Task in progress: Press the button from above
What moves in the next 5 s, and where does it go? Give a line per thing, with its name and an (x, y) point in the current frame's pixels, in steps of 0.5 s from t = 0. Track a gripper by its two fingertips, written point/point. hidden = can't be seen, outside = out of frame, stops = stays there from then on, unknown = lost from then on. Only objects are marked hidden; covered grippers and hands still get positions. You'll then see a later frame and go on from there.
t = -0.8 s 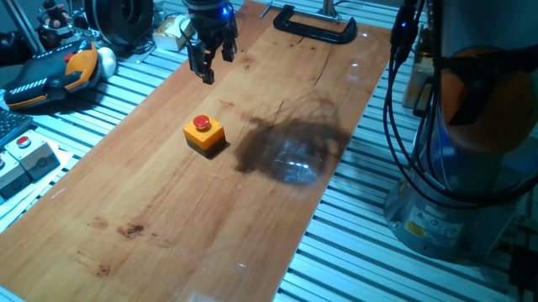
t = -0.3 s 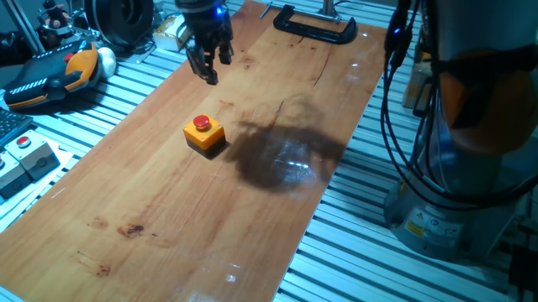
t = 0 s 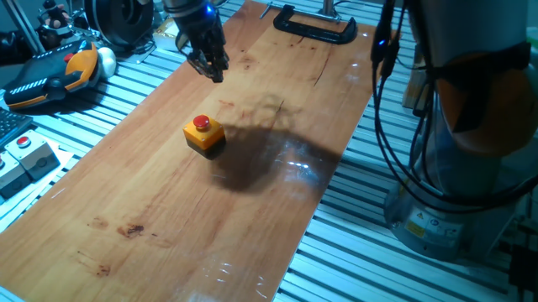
gripper: (218, 80)/(224, 68) (221, 75)/(222, 74) (222, 74)/(222, 74) (222, 74)/(222, 74) (221, 75)/(221, 75) (221, 75)/(221, 75) (213, 82)/(213, 82) (202, 96)/(202, 96) (202, 110)/(202, 110) (203, 118)/(203, 118) (203, 120)/(203, 120)

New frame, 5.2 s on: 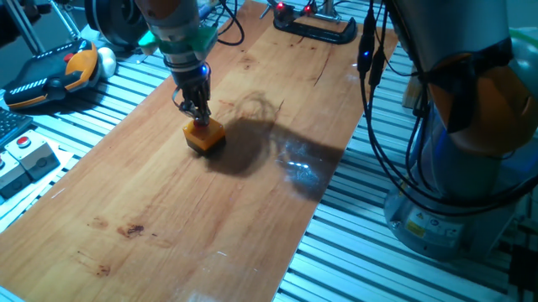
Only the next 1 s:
gripper: (203, 119)/(203, 119) (203, 104)/(203, 104) (210, 88)/(210, 88)

